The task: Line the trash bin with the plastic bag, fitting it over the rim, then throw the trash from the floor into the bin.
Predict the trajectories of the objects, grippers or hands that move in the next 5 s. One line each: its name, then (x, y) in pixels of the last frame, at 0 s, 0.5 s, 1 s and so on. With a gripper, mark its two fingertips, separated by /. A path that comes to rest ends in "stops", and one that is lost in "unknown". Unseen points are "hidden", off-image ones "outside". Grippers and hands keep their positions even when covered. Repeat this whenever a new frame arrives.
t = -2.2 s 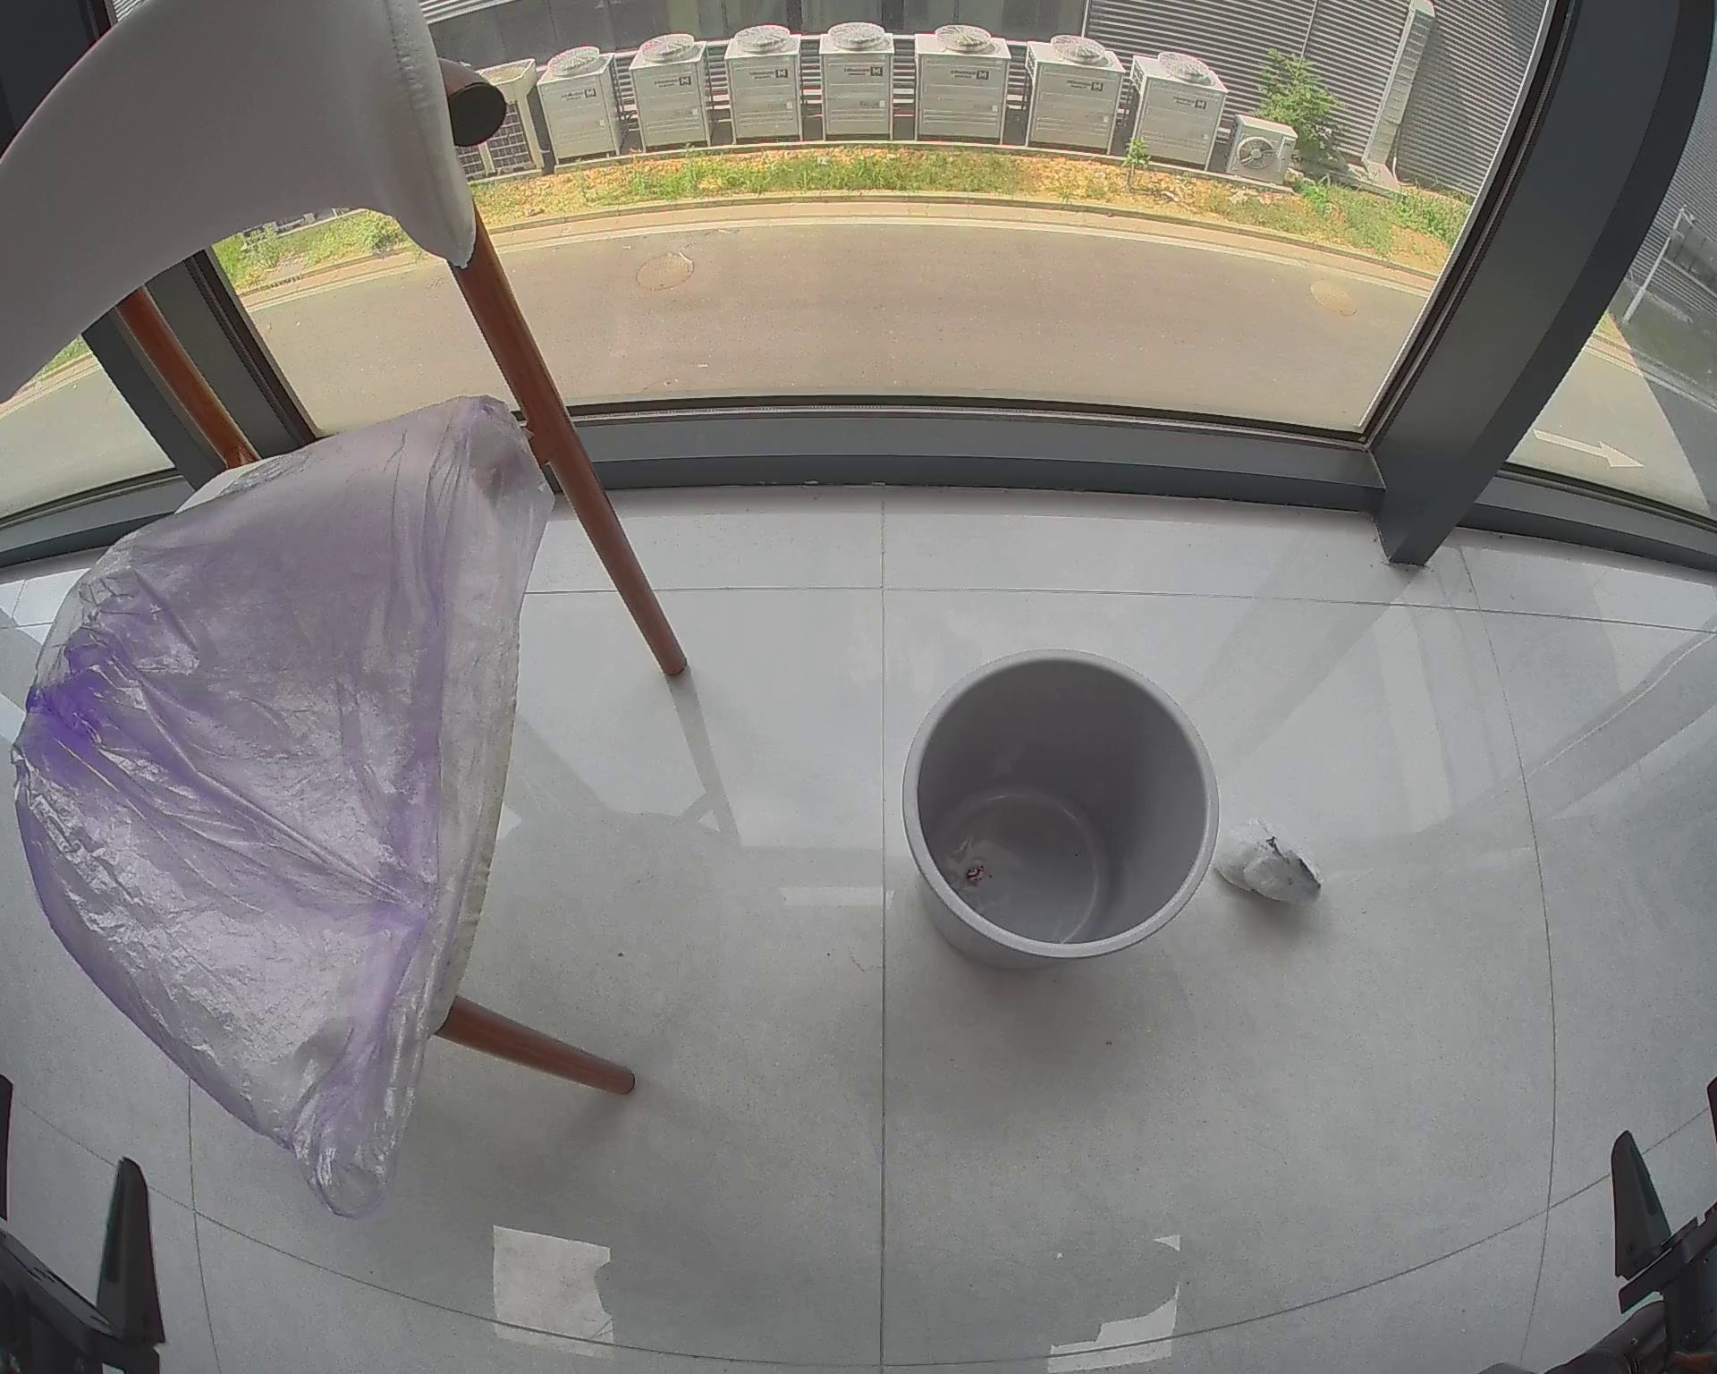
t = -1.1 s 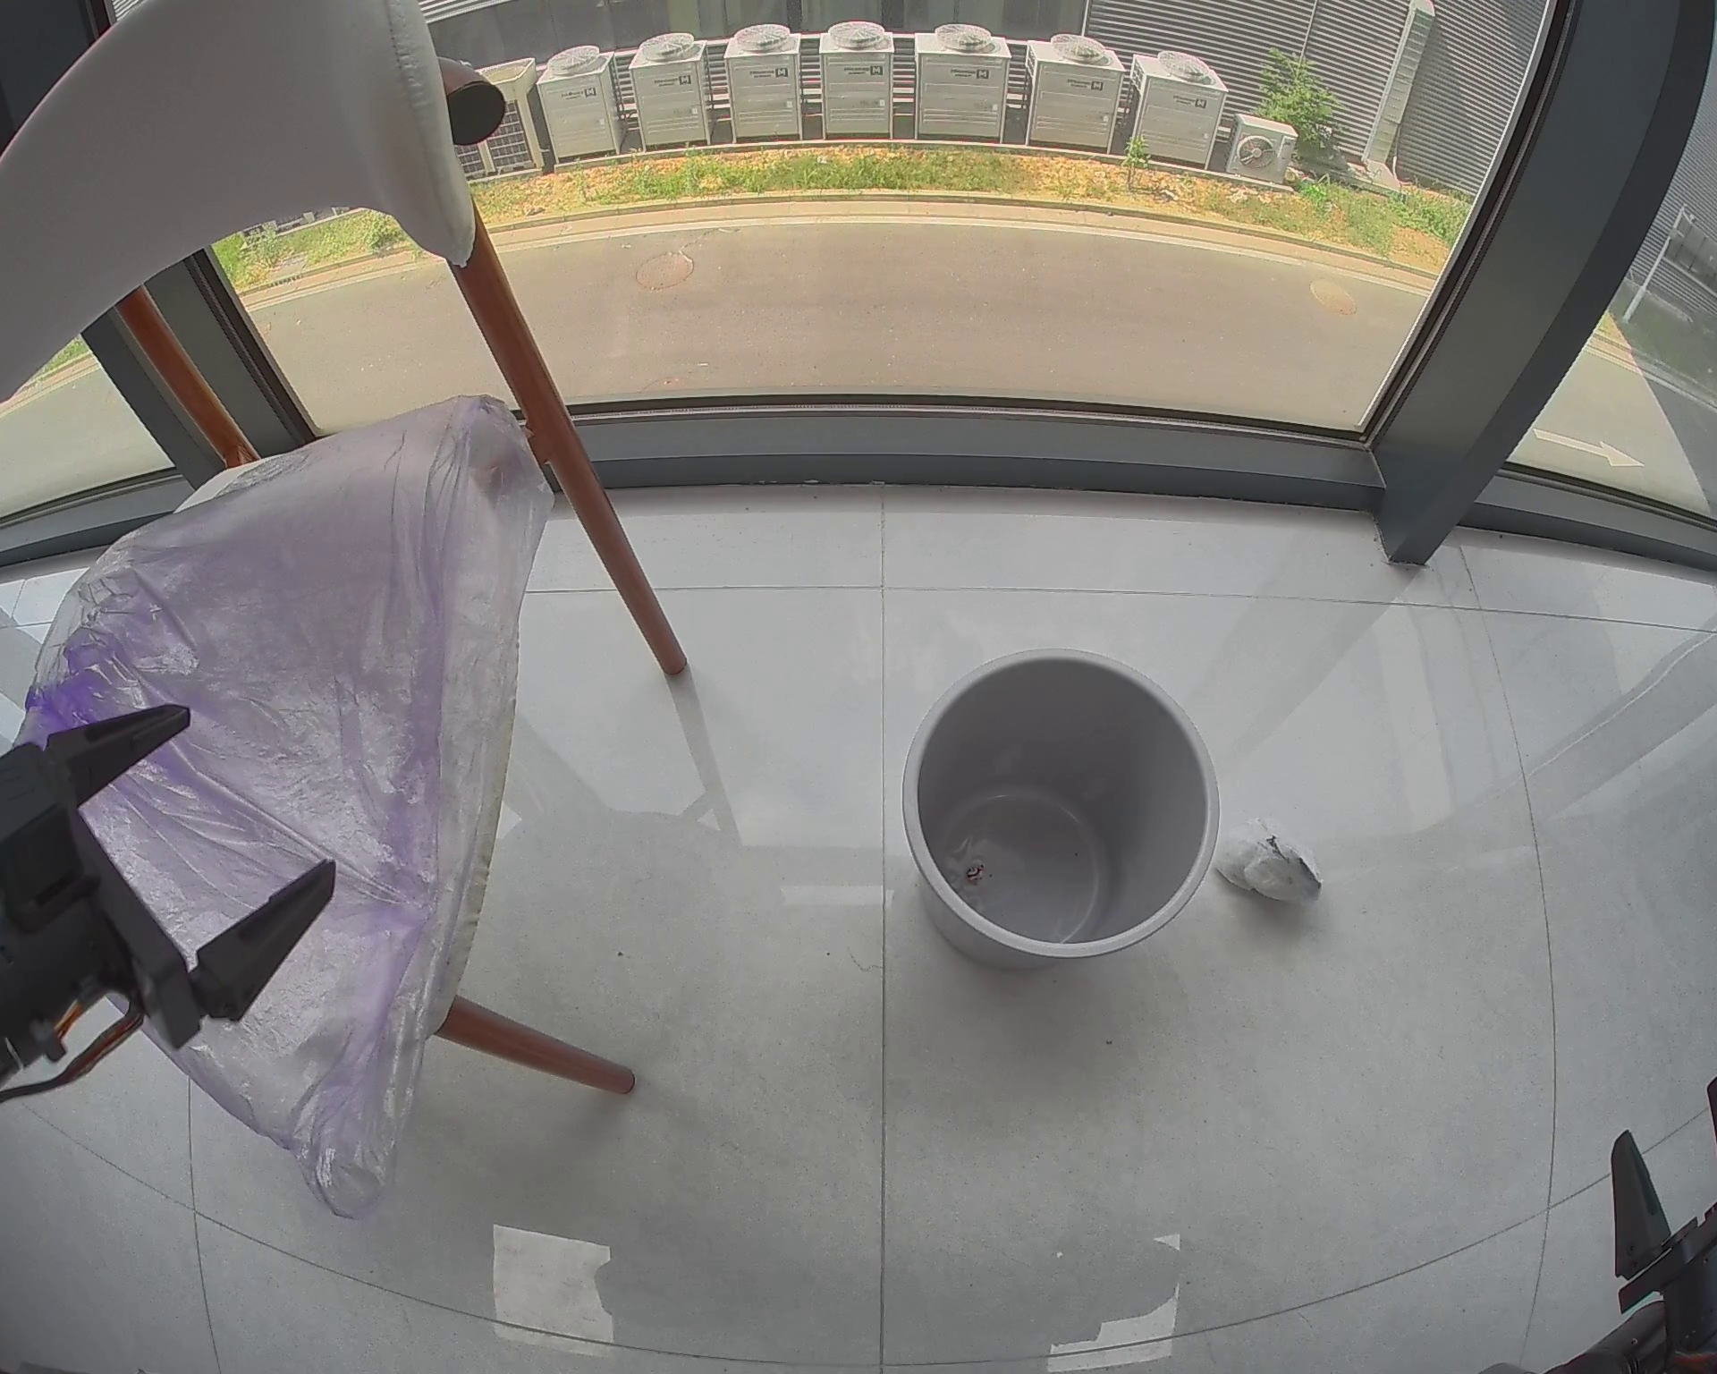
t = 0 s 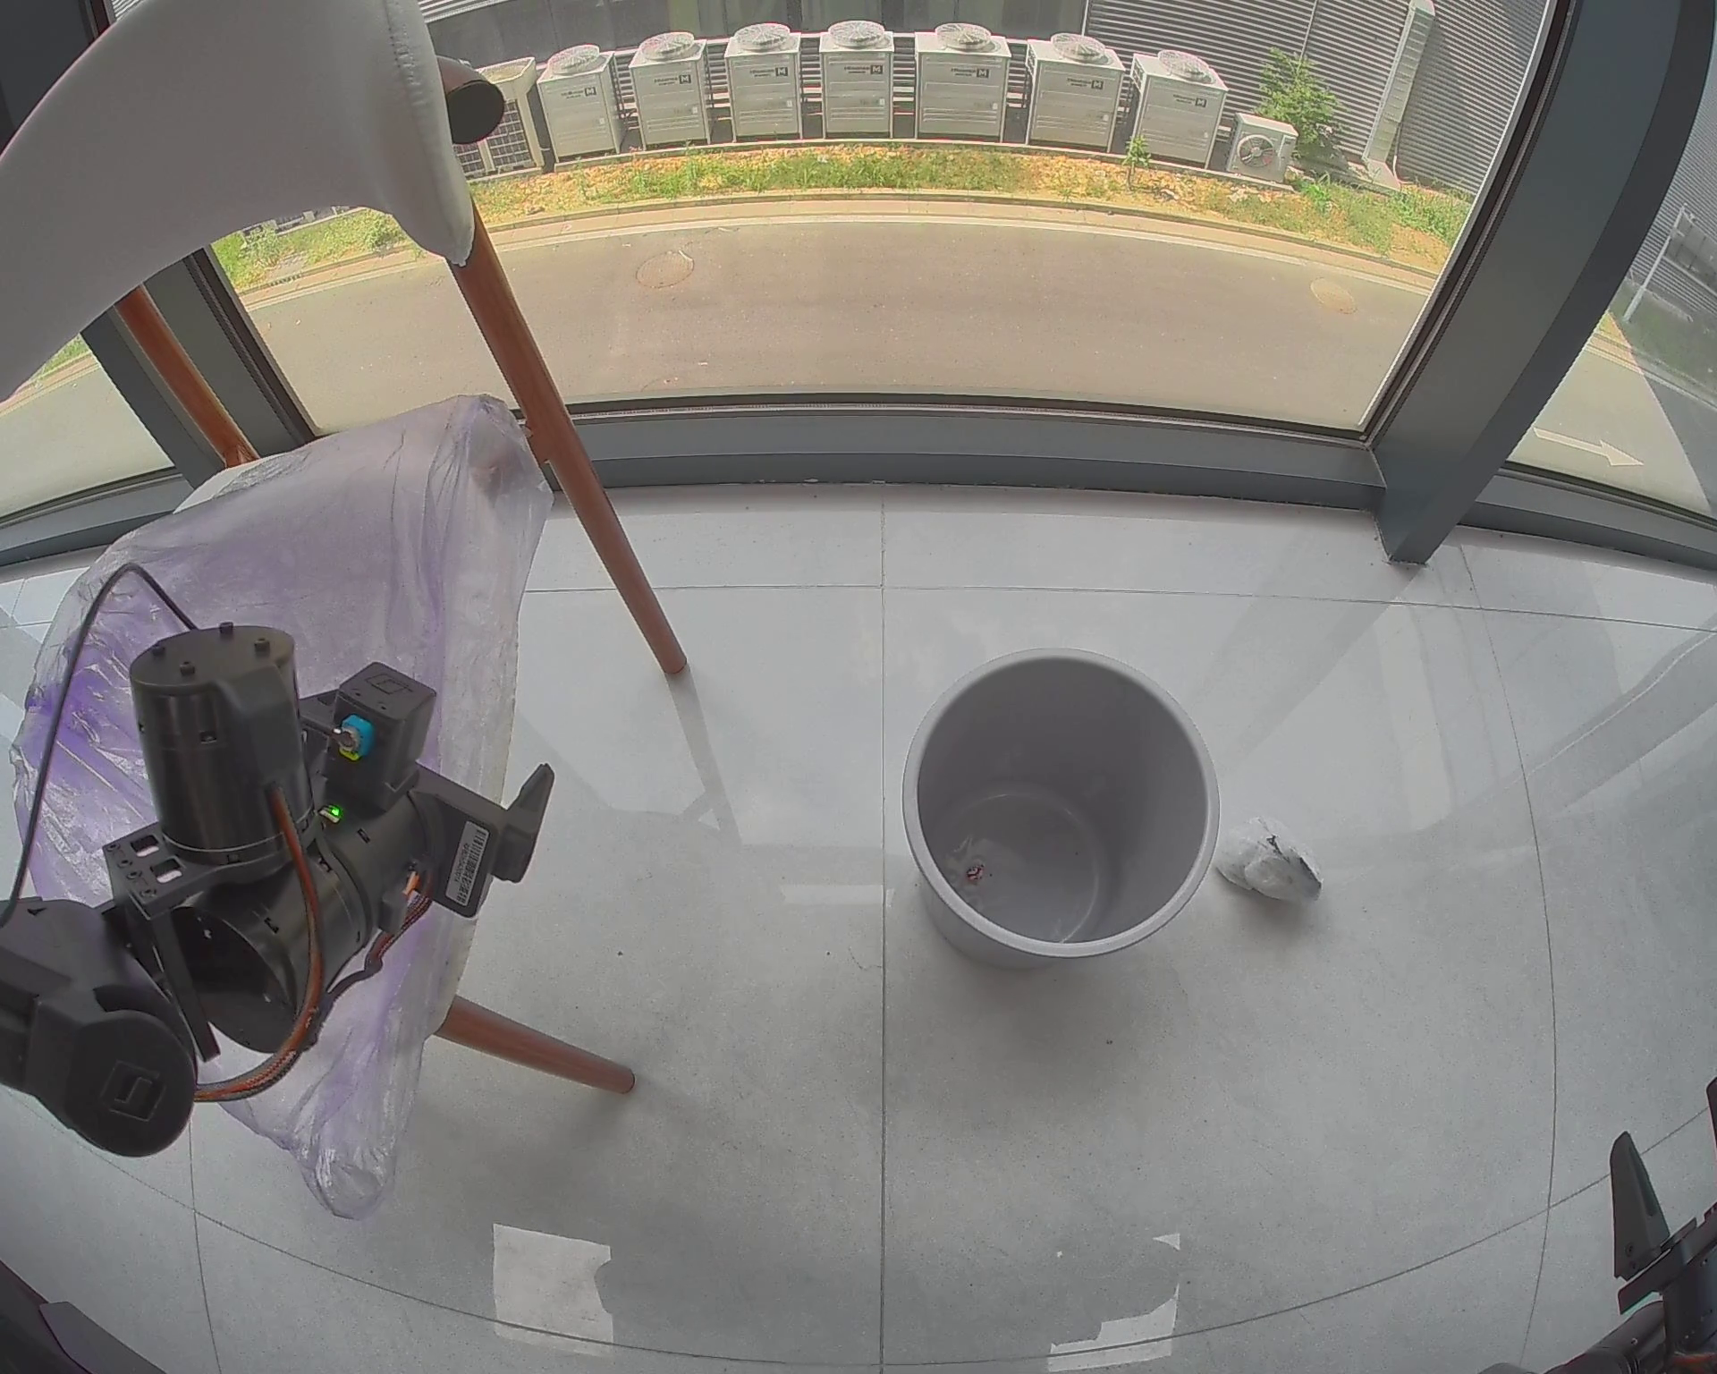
purple plastic bag: (290, 765) (288, 760) (308, 769) (431, 778) (652, 745) (872, 711) (1033, 725) (1065, 730) (1038, 751) (1017, 769) (1001, 792)
robot's left gripper: (382, 699)/(539, 780) (440, 737)/(455, 744) (458, 677)/(468, 682) (610, 531)/(621, 535) (931, 390)/(946, 390) (1158, 316)/(1173, 314) (1185, 411)/(1199, 410) (1130, 433)/(1142, 433) (1094, 535)/(1104, 536) (1074, 575)/(1084, 576) (1067, 578)/(1078, 579)

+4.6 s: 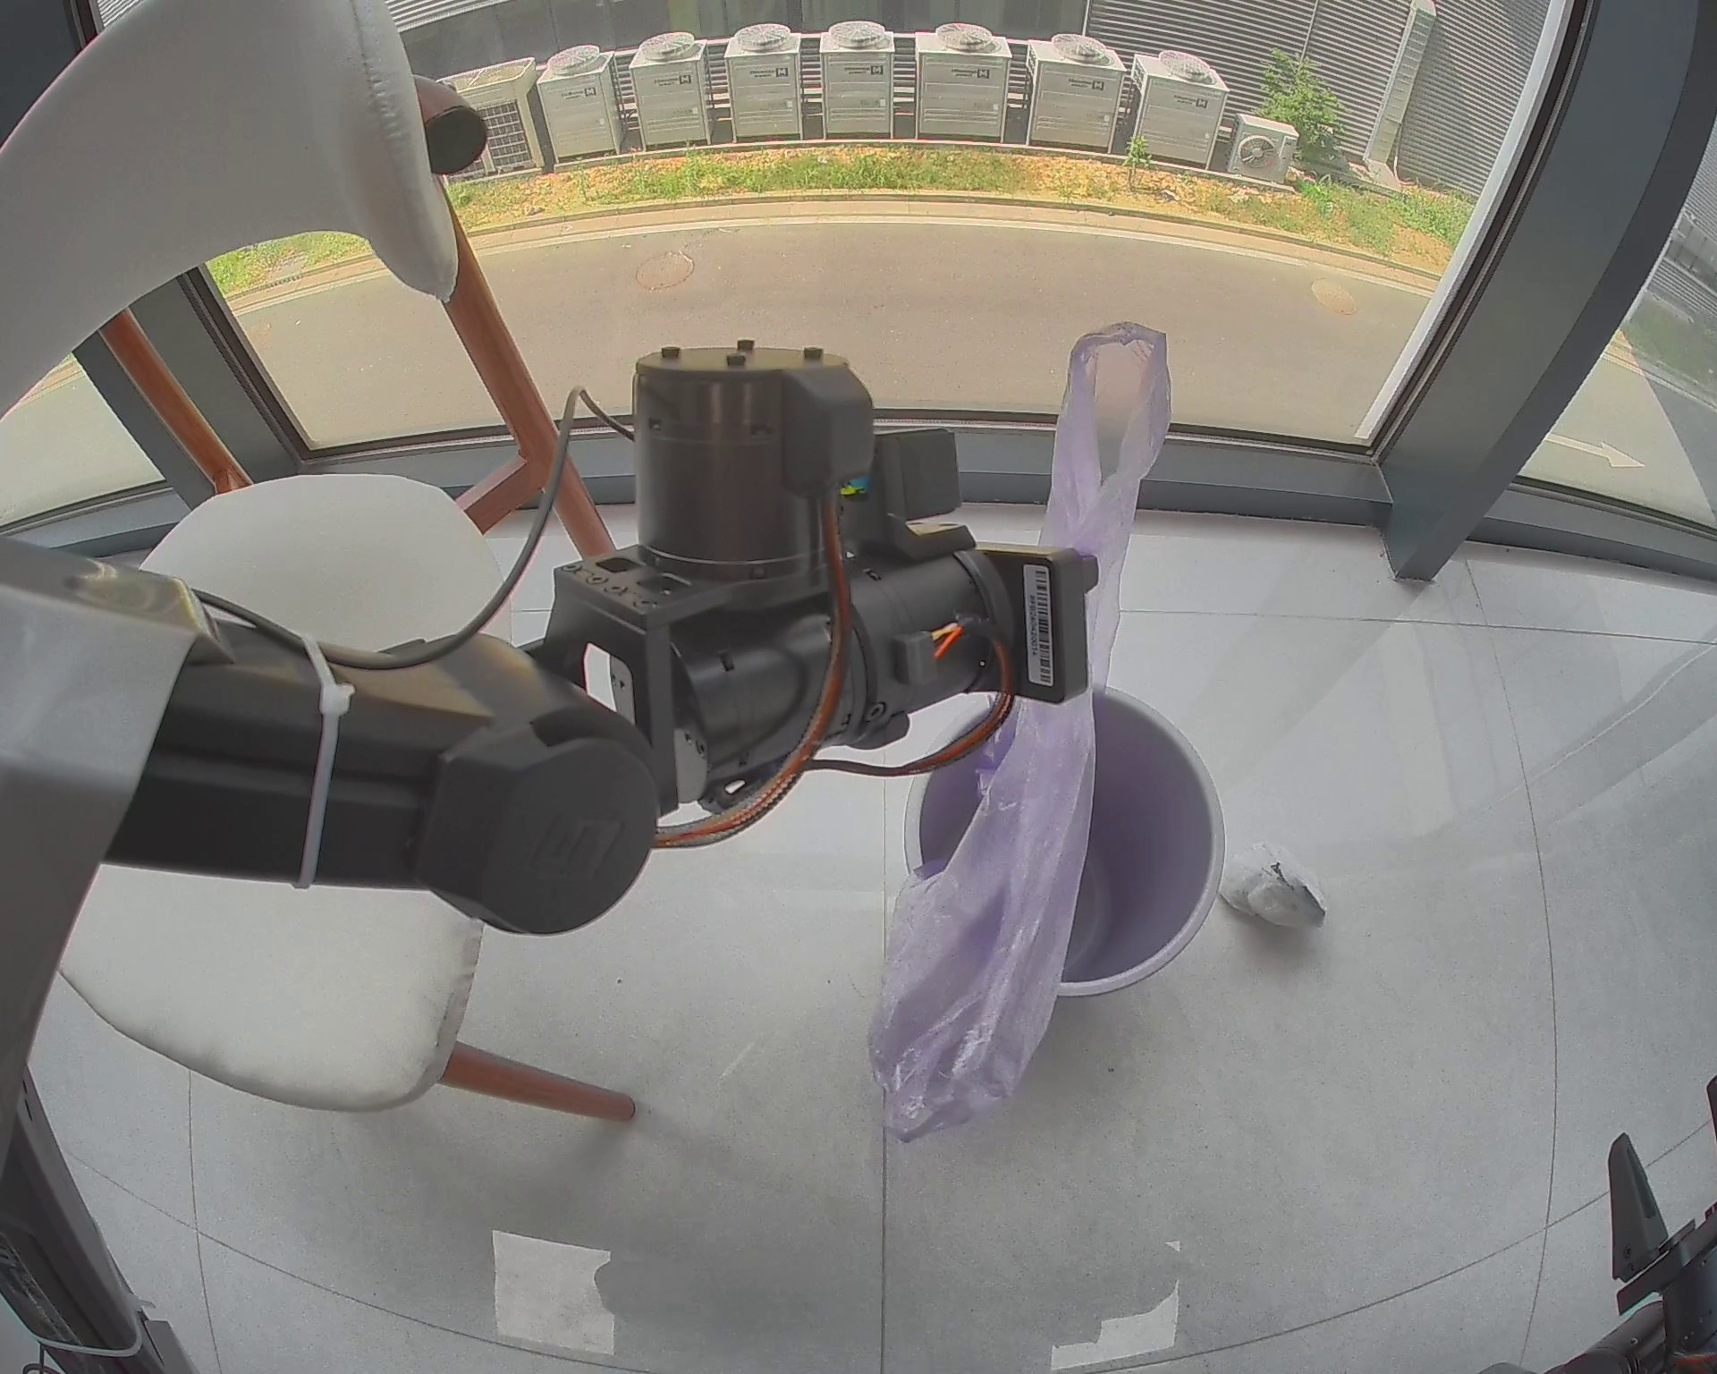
purple plastic bag: (1014, 773) (998, 797) (983, 831) (973, 871) (977, 917) (954, 910) (949, 908) (970, 923) (979, 939) (977, 944) (985, 908)
robot's left gripper: (1074, 572)/(1085, 573) (1084, 581)/(1094, 581) (1052, 572)/(1063, 572) (1117, 642)/(1129, 643) (1084, 743)/(1096, 745) (1051, 726)/(1063, 728) (1045, 724)/(1057, 727) (1079, 784)/(1091, 788) (1076, 799)/(1089, 802) (1060, 787)/(1073, 791) (1045, 725)/(1056, 728)
robot's right gripper: (1623, 1142)/(1712, 1091) (1622, 1143)/(1712, 1091) (1617, 1148)/(1711, 1089) (1657, 1108)/outside (1660, 862)/(1688, 877) (1415, 668)/(1480, 722) (1283, 643)/(1347, 681) (1235, 584)/(1240, 586) (1129, 581)/(1132, 581) (1076, 711)/(1079, 708) (1055, 852)/(1058, 847)

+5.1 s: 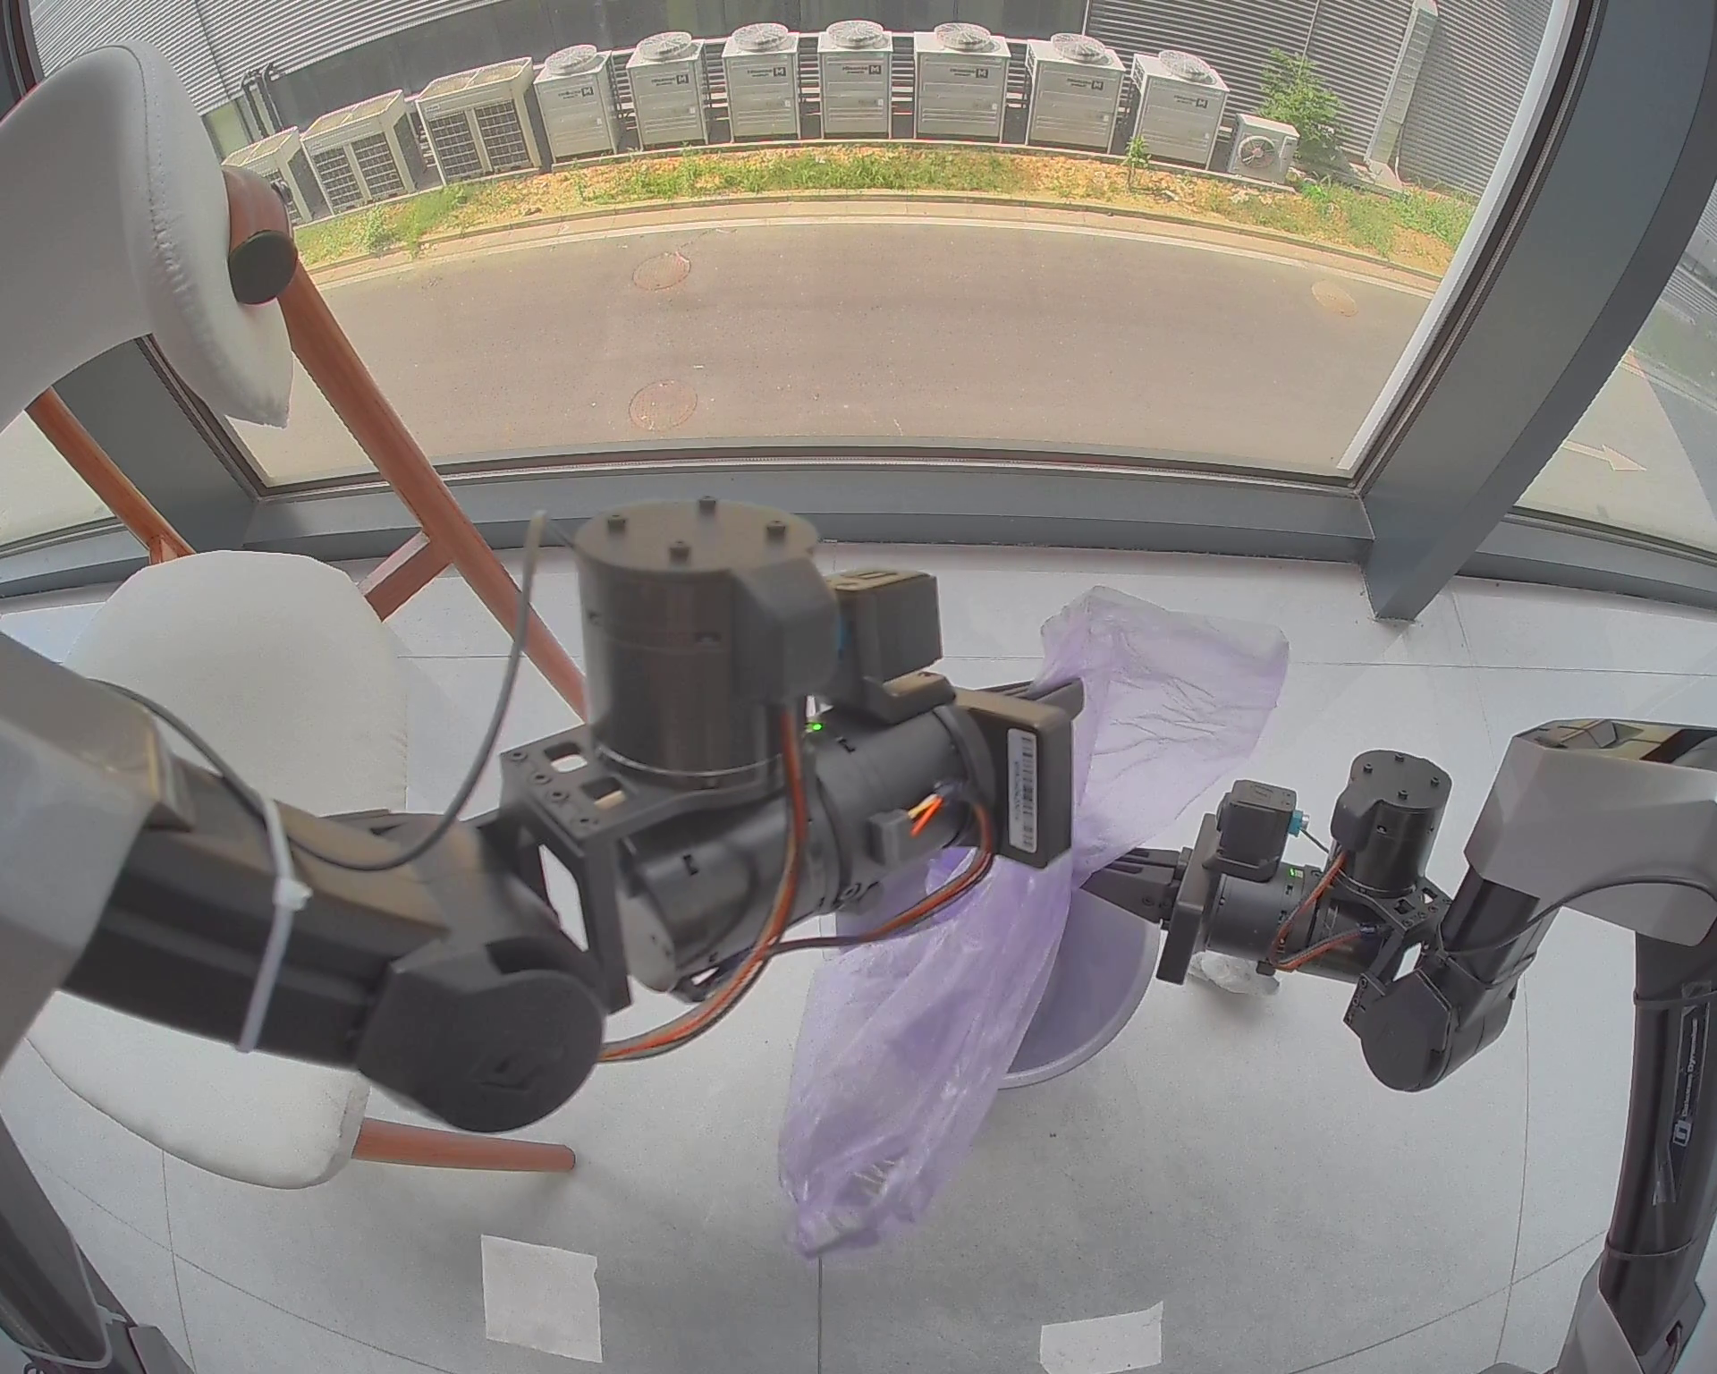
purple plastic bag: (987, 899) (1006, 859) (1007, 852) (1008, 844) (1009, 837) (1015, 844) (1022, 850) (1004, 840) (994, 865) (1012, 926) (1018, 940)
robot's left gripper: (1062, 693)/(1073, 696) (1038, 695)/(1048, 698) (1038, 643)/(1048, 644) (1044, 641)/(1054, 643) (1070, 650)/(1080, 652) (1030, 636)/(1040, 637) (1016, 671)/(1026, 673) (958, 672)/(968, 673) (957, 694)/(965, 697) (1039, 890)/(1046, 898) (1041, 913)/(1048, 921)
robot's right gripper: (1060, 867)/(1063, 862) (1193, 863)/(1196, 859) (1148, 1014)/(1151, 1007) (959, 1104)/(963, 1097) (824, 1083)/(829, 1077) (919, 911)/(926, 908) (954, 973)/(960, 970) (1009, 1160)/(1013, 1154) (1193, 974)/(1195, 972) (1196, 767)/(1226, 800) (1224, 745)/(1297, 833)

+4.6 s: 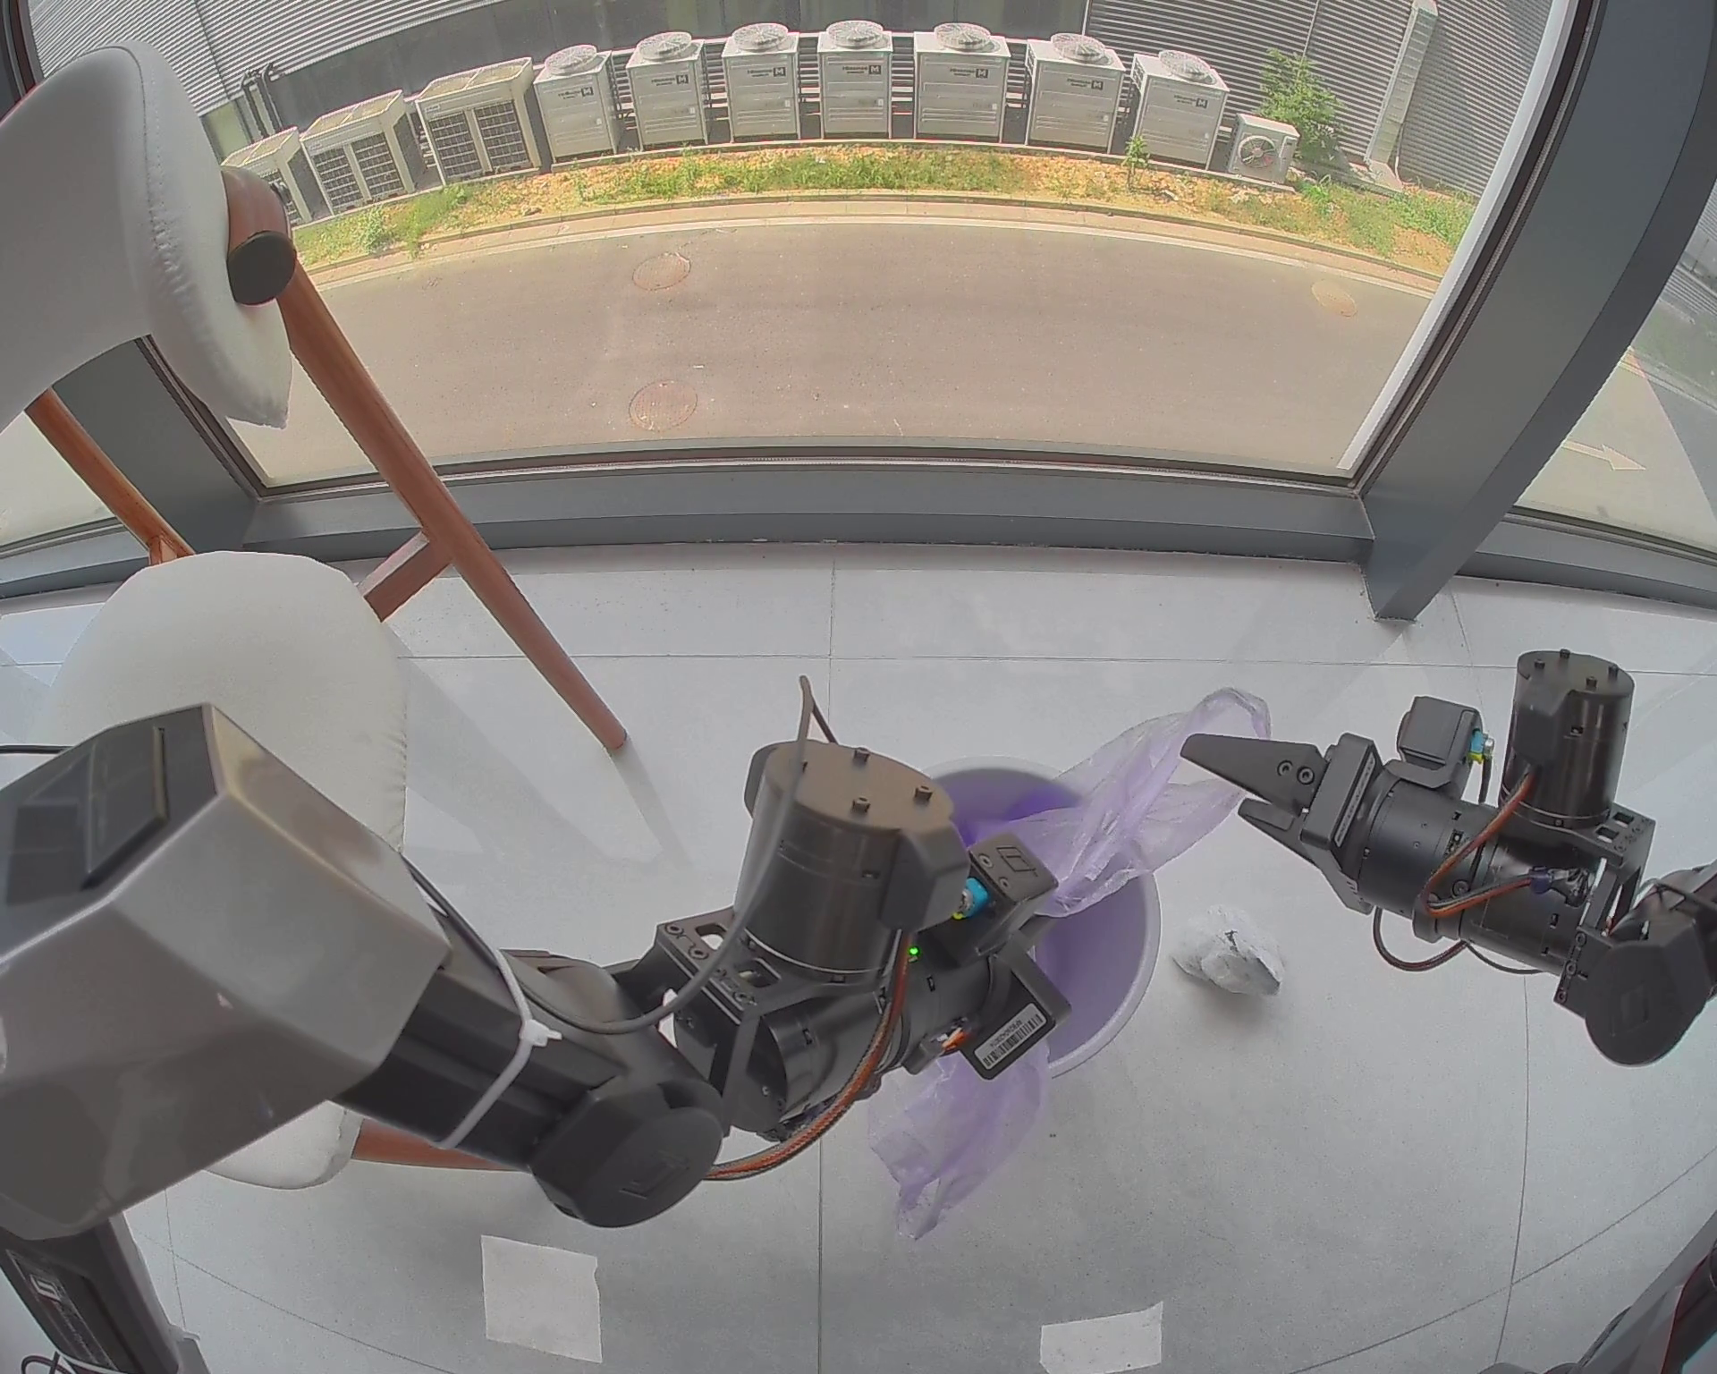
robot's left gripper: (1041, 902)/(1048, 910) (1041, 912)/(1048, 920) (1039, 905)/(1046, 913) (1036, 902)/(1044, 910) (1046, 873)/(1065, 891) (917, 845)/(1061, 956) (854, 972)/(981, 1094) (909, 1002)/(974, 1067) (896, 983)/(902, 989) (836, 862)/(843, 866) (872, 786)/(880, 789)
robot's right gripper: (1193, 758)/(1248, 820) (1225, 742)/(1298, 830) (1176, 783)/(1258, 860) (1179, 858)/(1196, 871) (1171, 785)/(1176, 788) (1204, 796)/(1209, 798) (1210, 802)/(1215, 805) (1215, 800)/(1220, 803) (1242, 794)/(1246, 796) (1258, 854)/(1262, 853) (1200, 1049)/(1204, 1045)

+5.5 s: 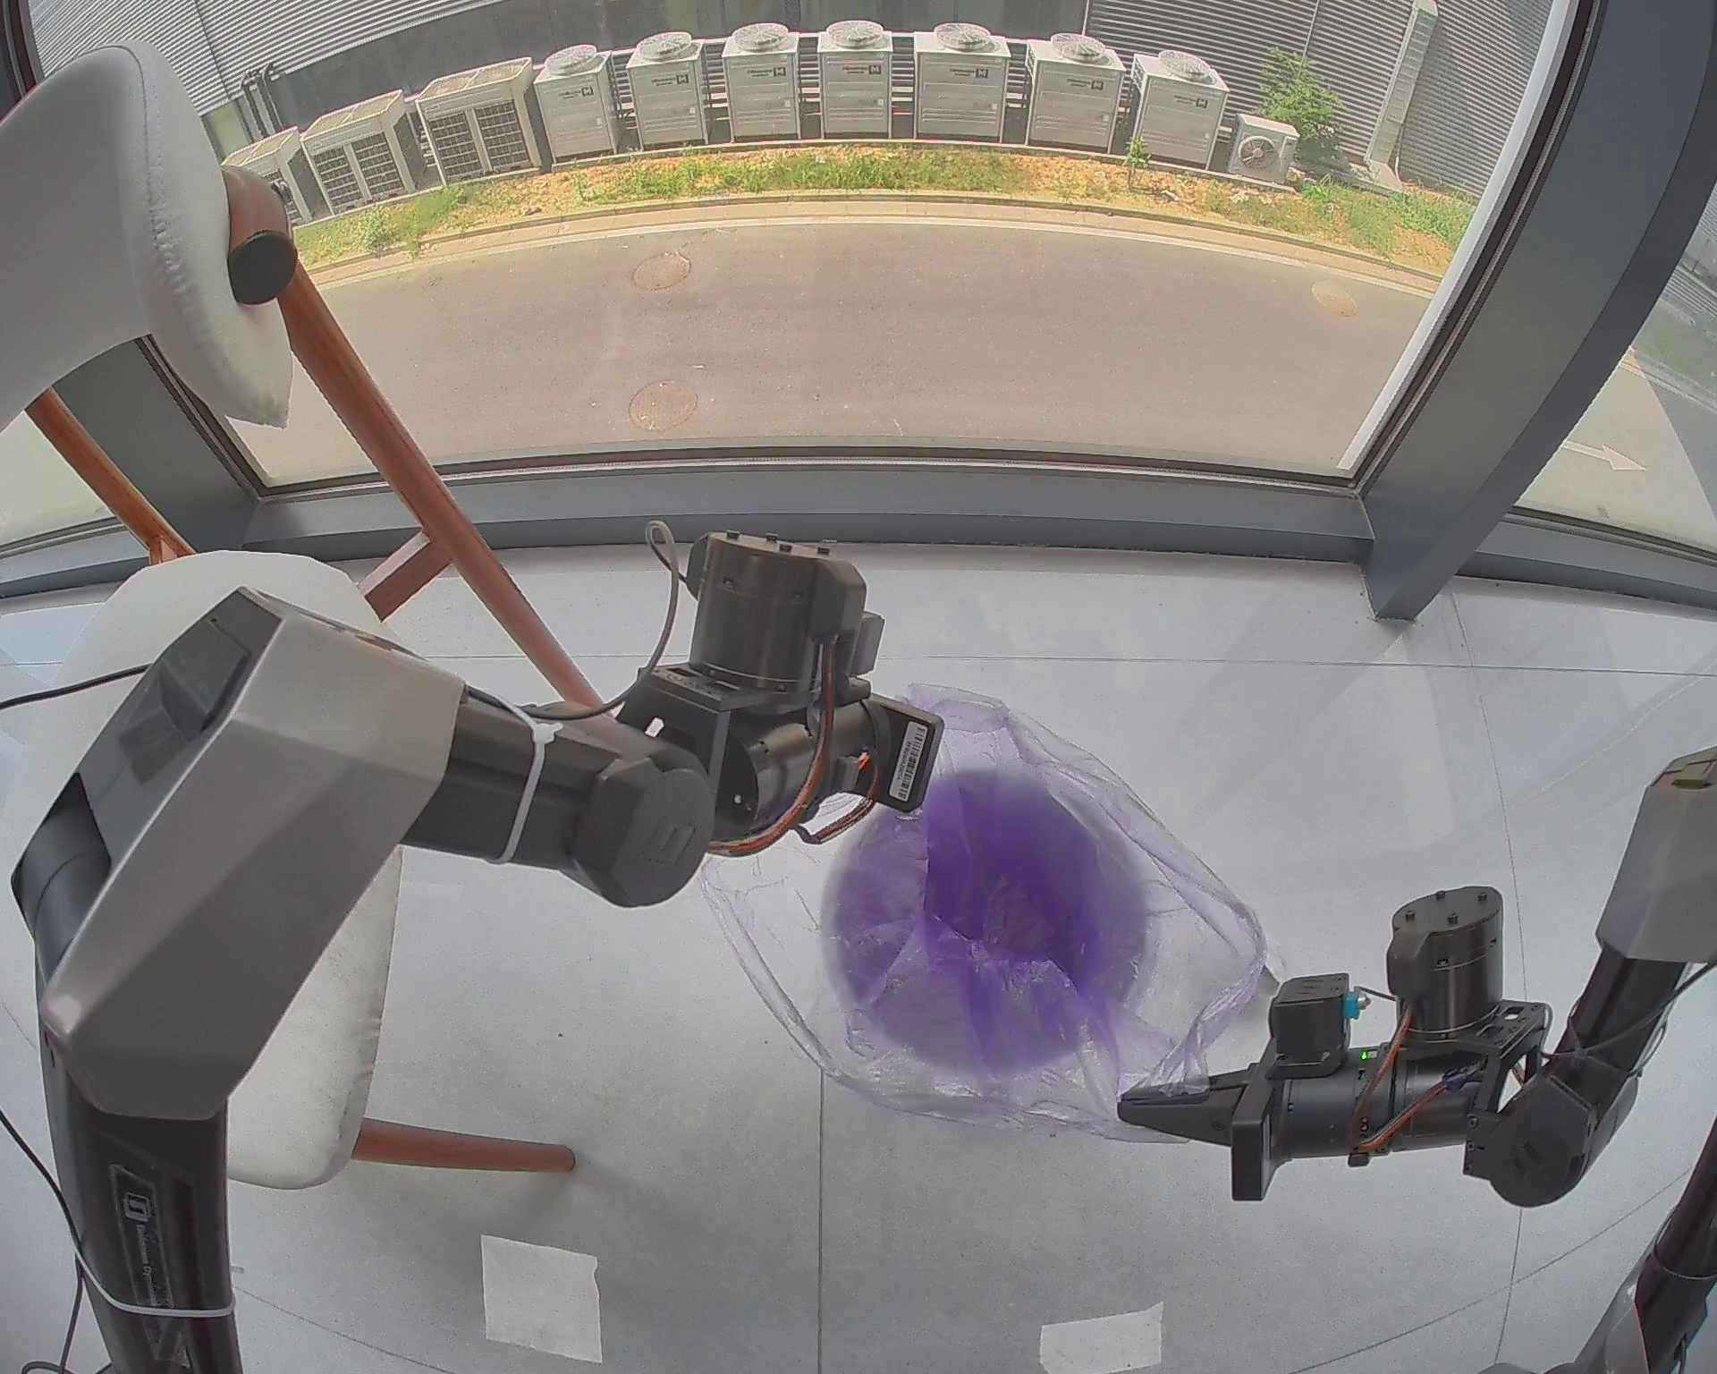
purple plastic bag: (987, 920) (986, 923) (997, 915) (1013, 926) (1009, 928) (1017, 920) (1038, 859) (1027, 813) (1027, 818) (1019, 852) (1011, 886)
robot's left gripper: (891, 711)/(899, 714) (929, 672)/(936, 675) (906, 664)/(966, 681) (829, 667)/(970, 711) (755, 792)/(905, 846) (804, 832)/(812, 835) (819, 729)/(827, 729) (794, 727)/(801, 728) (760, 748)/(767, 748) (741, 838)/(748, 838) (727, 899)/(734, 900)
robot's right gripper: (1129, 1117)/(1133, 1112) (1092, 1164)/(1096, 1159) (1058, 1204)/(1123, 1117) (1133, 1170)/(1208, 1092) (1150, 964)/(1228, 915) (1180, 859)/(1185, 857) (1177, 768)/(1182, 768) (1170, 740)/(1175, 741) (1171, 771)/(1176, 772) (1186, 821)/(1191, 822) (1186, 890)/(1191, 890)

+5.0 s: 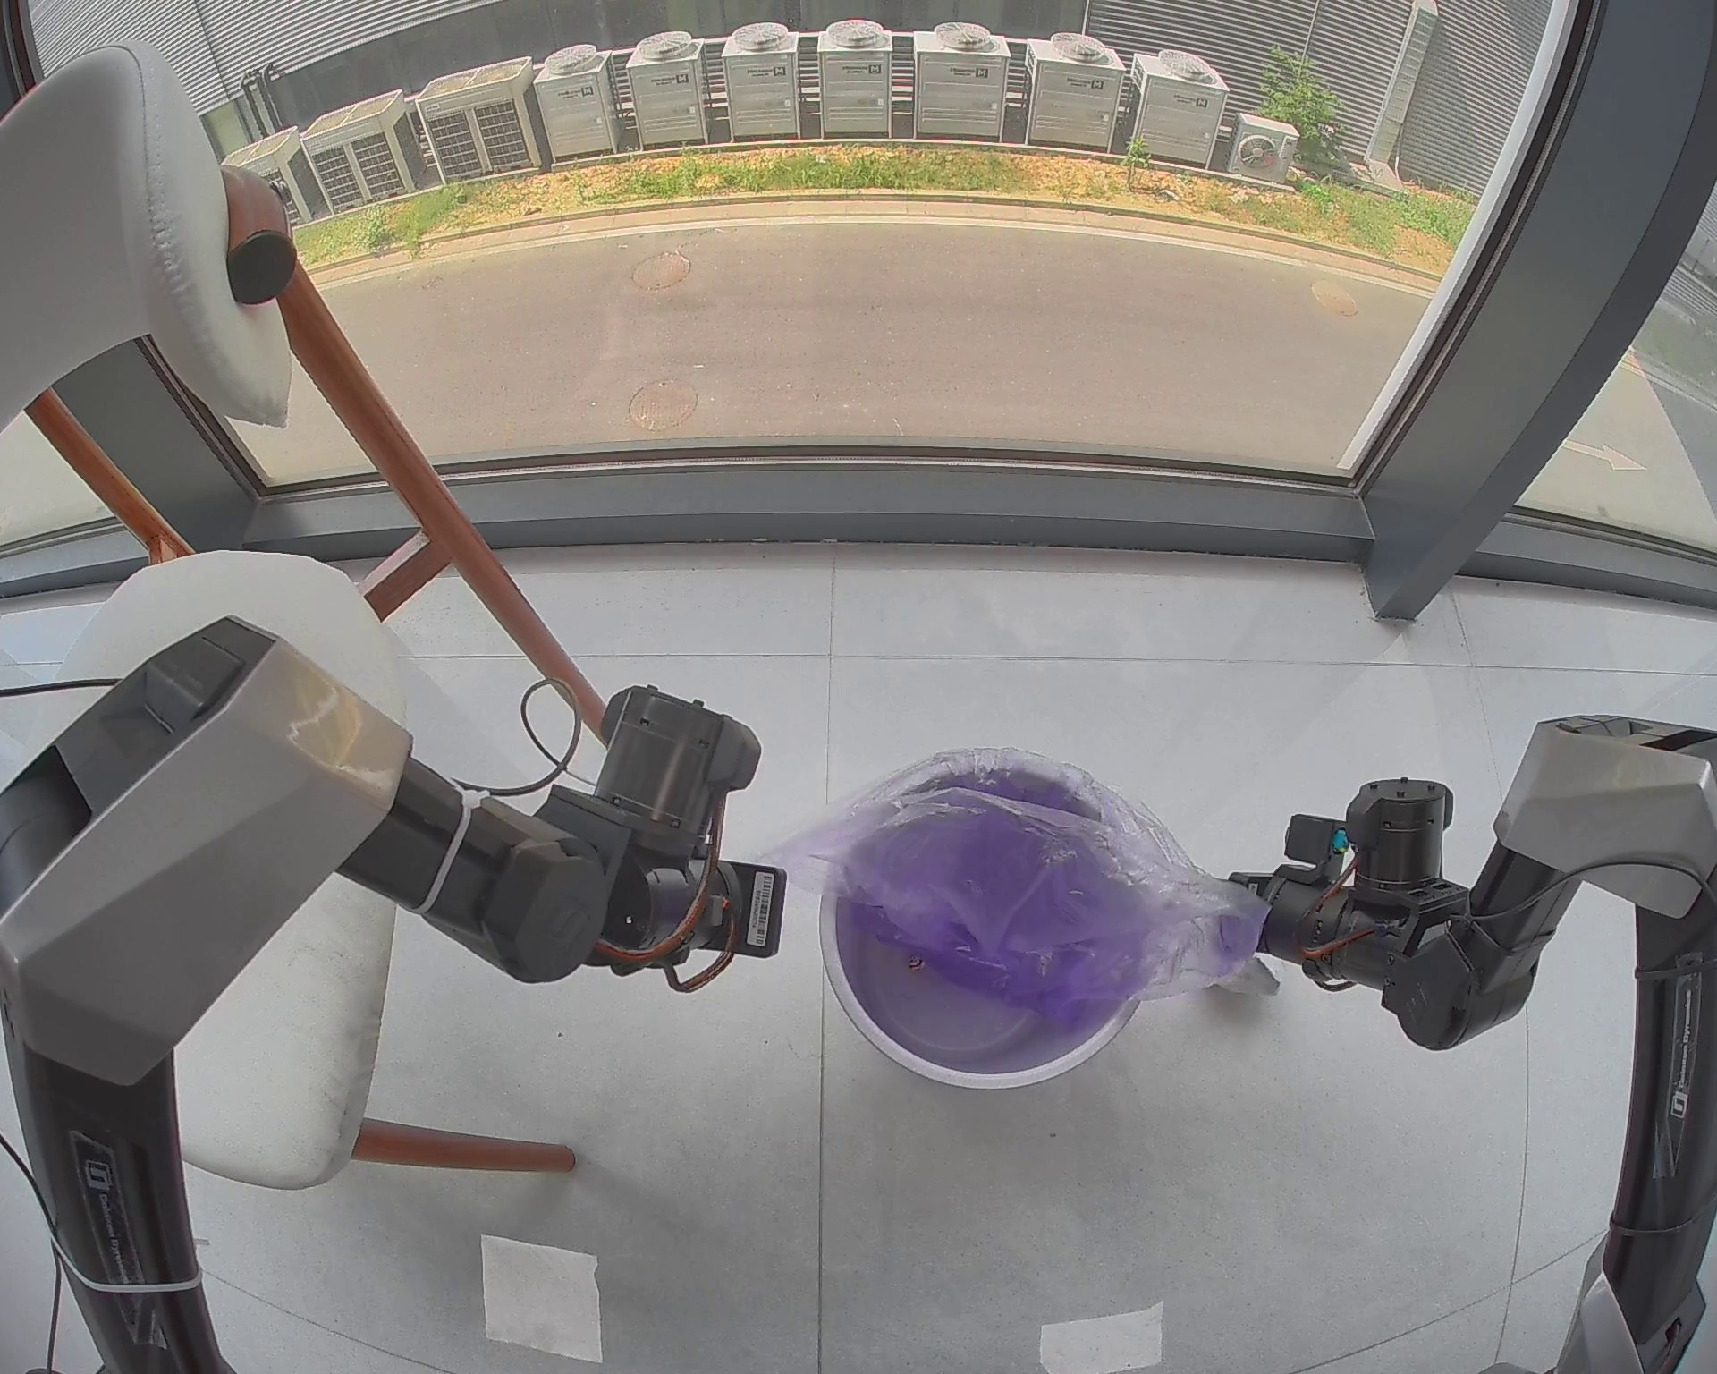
purple plastic bag: (1011, 886) (1013, 894) (1017, 894) (1017, 894) (1017, 894) (1013, 896) (1009, 899) (998, 918) stops
robot's left gripper: (727, 899)/(734, 900) (725, 935)/(731, 937) (756, 891)/(764, 892) (902, 819)/(911, 816) (913, 859)/(1078, 810) (957, 889)/(1051, 865) (934, 977)/(942, 976) (835, 1106)/(844, 1106) (837, 1131)/(846, 1131) stops
robot's right gripper: (1186, 890)/(1191, 890) (1198, 925)/(1202, 924) (1178, 898)/(1256, 887) (1193, 917)/(1271, 906) (1190, 935)/(1269, 922) (1182, 936)/(1263, 921) (1184, 933)/(1265, 918) (1186, 939)/(1266, 925) (1203, 914)/(1277, 918) (1112, 1034)/(1190, 1041) (1081, 1015)/(1102, 1020)

